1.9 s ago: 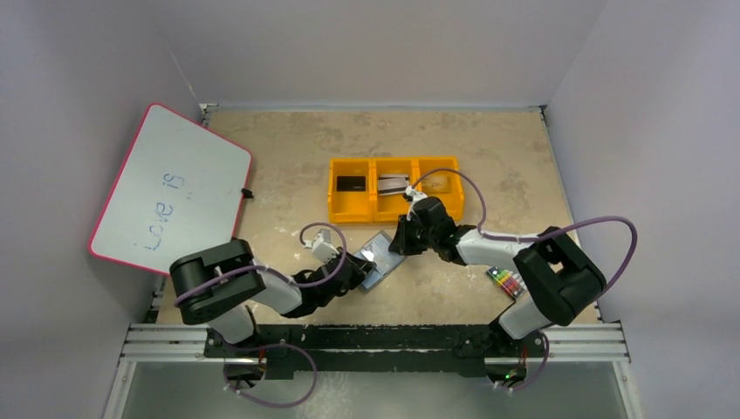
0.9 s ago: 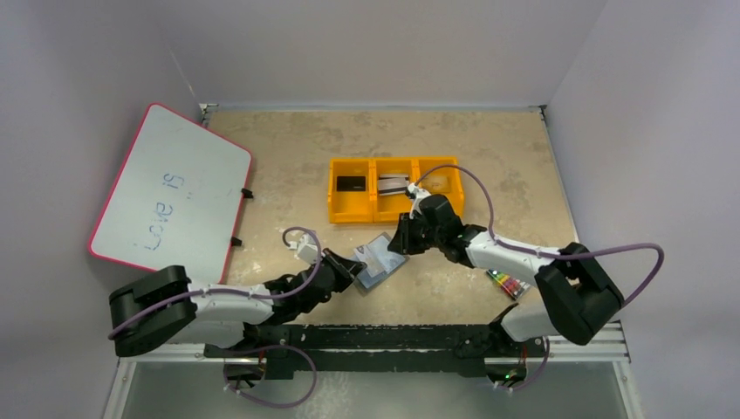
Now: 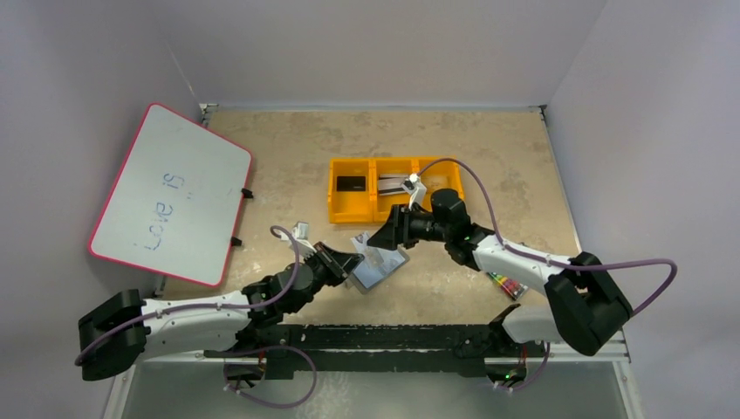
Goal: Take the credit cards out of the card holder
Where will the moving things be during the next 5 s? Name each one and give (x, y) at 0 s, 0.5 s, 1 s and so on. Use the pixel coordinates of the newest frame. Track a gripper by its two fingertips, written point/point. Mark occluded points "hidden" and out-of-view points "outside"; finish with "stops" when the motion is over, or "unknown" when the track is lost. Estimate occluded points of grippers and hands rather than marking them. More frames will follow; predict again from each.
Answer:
first silver credit card: (367, 249) (370, 244) (371, 243) (372, 243) (393, 206) (394, 189) hidden hidden hidden hidden (394, 184)
robot's left gripper: (362, 255)/(362, 255) (365, 252)/(365, 252) (365, 251)/(365, 251) (358, 253)/(363, 251) (341, 258)/(351, 253) (332, 261)/(347, 256) (322, 256)/(337, 250) (310, 253)/(326, 247) (307, 253)/(323, 248) (307, 254)/(323, 248) (313, 256)/(329, 251)
robot's right gripper: (368, 241)/(378, 238) (369, 242)/(375, 240) (375, 239)/(375, 239) (377, 238)/(377, 238) (394, 198)/(394, 198) (403, 182)/(403, 182) (395, 176)/(395, 176) (391, 178)/(391, 178) (390, 174)/(390, 174) (389, 176)/(390, 173) (388, 164)/(393, 155)

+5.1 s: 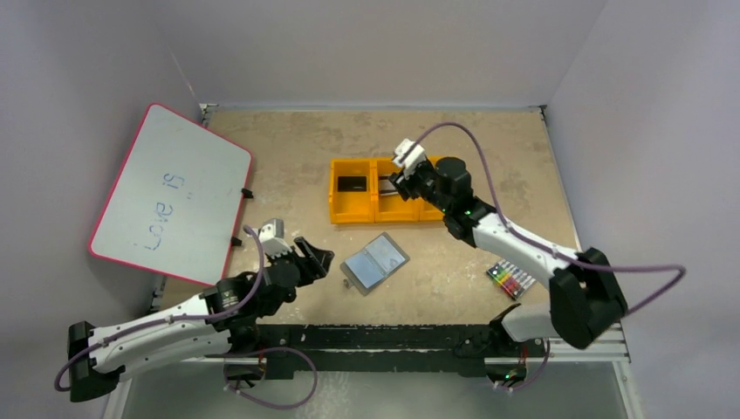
grey-blue card holder: (375, 263) (374, 263) (373, 264) (371, 264) (369, 264) (361, 268) (356, 270) stops
robot's left gripper: (315, 258)/(331, 252) (327, 268)/(345, 262) (338, 274)/(354, 269) (344, 275)/(347, 274) (341, 269)/(345, 268) (331, 260)/(335, 259) (319, 252)/(326, 248) (326, 256)/(334, 253) (326, 274)/(333, 271) (333, 279)/(336, 278) (334, 277)/(337, 276)
robot's right gripper: (390, 175)/(402, 162) (393, 255)/(405, 254) (389, 252)/(399, 250) (383, 261)/(388, 260) (370, 263)/(376, 261) (352, 275)/(359, 272) (350, 258)/(358, 253) (362, 261)/(374, 259) (363, 270)/(374, 269) (356, 266)/(366, 264) (351, 270)/(363, 266)

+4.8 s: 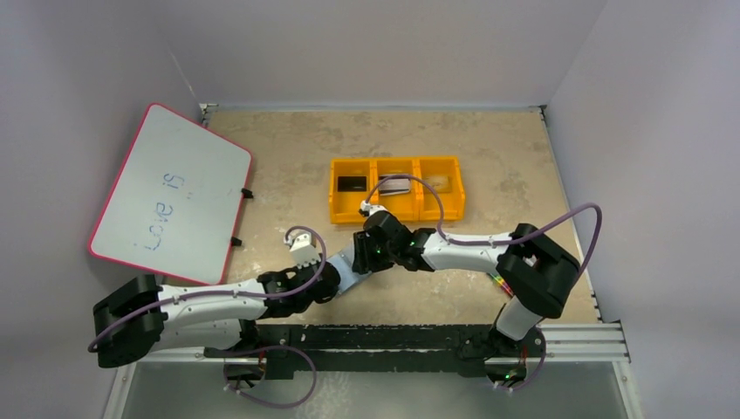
robot's left gripper: (334, 278)/(337, 277) (330, 273)/(333, 272) (318, 269)/(321, 267) (330, 260)/(334, 258) (343, 257)/(346, 255) (349, 264)/(352, 262) (352, 264)/(355, 262) (354, 264)/(356, 262) (355, 263)/(356, 262) (352, 265)/(352, 264) (349, 268)/(349, 267)
robot's right gripper: (353, 268)/(365, 266) (337, 271)/(349, 266) (335, 282)/(343, 280) (346, 283)/(346, 283) (354, 281)/(354, 281) (357, 280)/(357, 280) (370, 247)/(370, 247) stops

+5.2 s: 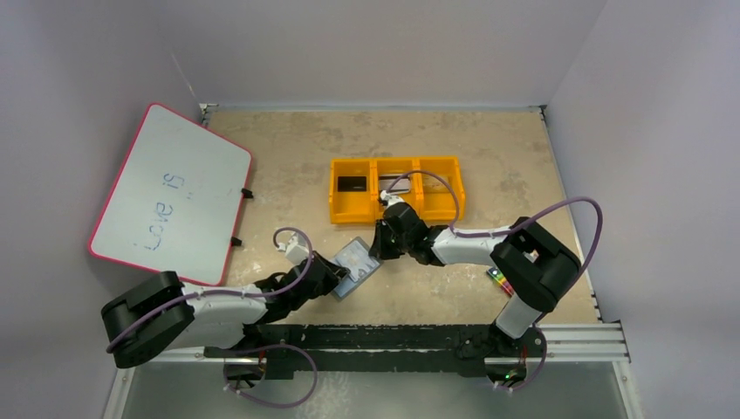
second silver credit card: (357, 262) (355, 264) (353, 265) (349, 267) (346, 270) (342, 273) (335, 271) (329, 272) (329, 262) (345, 250) (354, 244)
robot's left gripper: (347, 270)/(347, 269) (345, 272)/(345, 271) (344, 272)/(345, 272) (342, 273)/(342, 273) (339, 275)/(339, 275) (335, 276)/(336, 276) (328, 276)/(328, 276) (324, 277)/(324, 277) (322, 265)/(323, 264) (339, 254)/(339, 254) (348, 250)/(348, 250)
robot's right gripper: (370, 252)/(370, 252) (370, 252)/(370, 252) (353, 260)/(353, 260) (356, 257)/(356, 257) (356, 257)/(356, 257) (355, 257)/(355, 257) (353, 256)/(354, 256) (348, 257)/(349, 256) (344, 251)/(352, 249) (351, 247)/(362, 243) (357, 244)/(361, 241)

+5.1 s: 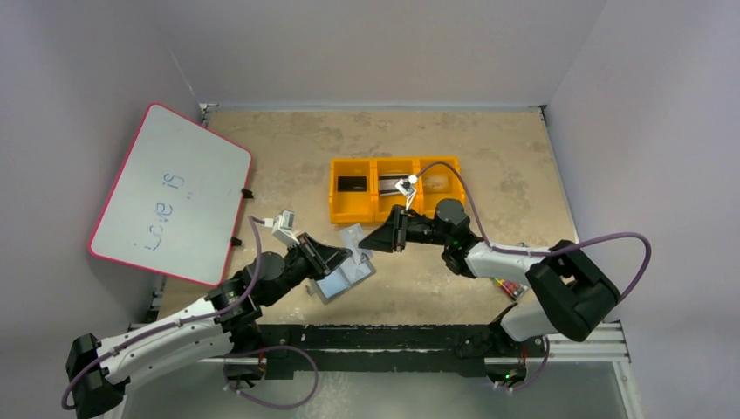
second silver credit card: (356, 243) (361, 236) (386, 199) hidden hidden hidden hidden hidden hidden hidden (394, 182)
robot's left gripper: (350, 250)/(350, 250) (344, 252)/(351, 249) (323, 256)/(336, 251) (307, 256)/(328, 249) (295, 256)/(316, 249) (288, 255)/(309, 247) (288, 254)/(308, 246) (287, 255)/(308, 247) (287, 255)/(307, 248) (293, 257)/(314, 249) (312, 262)/(332, 252)
robot's right gripper: (359, 243)/(360, 241) (363, 239)/(363, 239) (389, 184)/(389, 184) (397, 184)/(397, 184) (392, 181)/(392, 181) (394, 180)/(394, 180) (394, 174)/(394, 174) (389, 174)/(389, 174) (389, 181)/(390, 176) (390, 172)/(394, 156) (378, 211)/(398, 197)

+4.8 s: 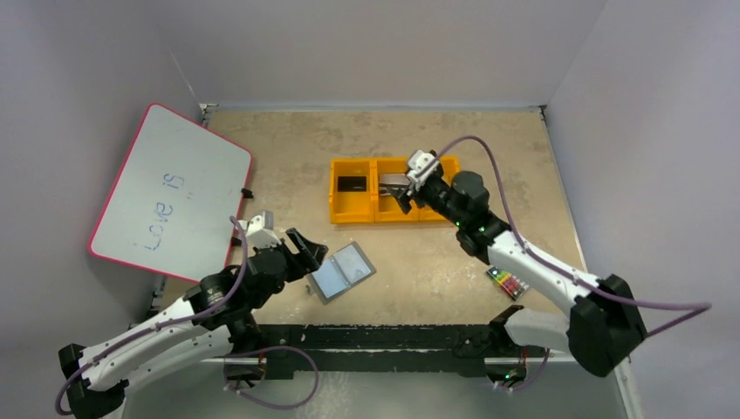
grey-blue card holder: (341, 272) (341, 272) (341, 272) (358, 270) (364, 270) stops
robot's left gripper: (304, 255)/(325, 247) (299, 270)/(319, 257) (302, 281)/(319, 272) (324, 268)/(331, 267) (332, 265)/(341, 264) (329, 267)/(339, 266) (335, 268)/(339, 267) (337, 268)/(341, 267) (328, 263)/(335, 261) (315, 253)/(324, 250) (329, 248)/(339, 245)
robot's right gripper: (388, 186)/(407, 163) (383, 238)/(403, 233) (382, 248)/(396, 246) (387, 249)/(400, 248) (374, 262)/(385, 261) (376, 267)/(384, 266) (373, 264)/(378, 264) (368, 265)/(374, 265) (353, 271)/(363, 270) (346, 272)/(357, 269) (359, 250)/(367, 249)

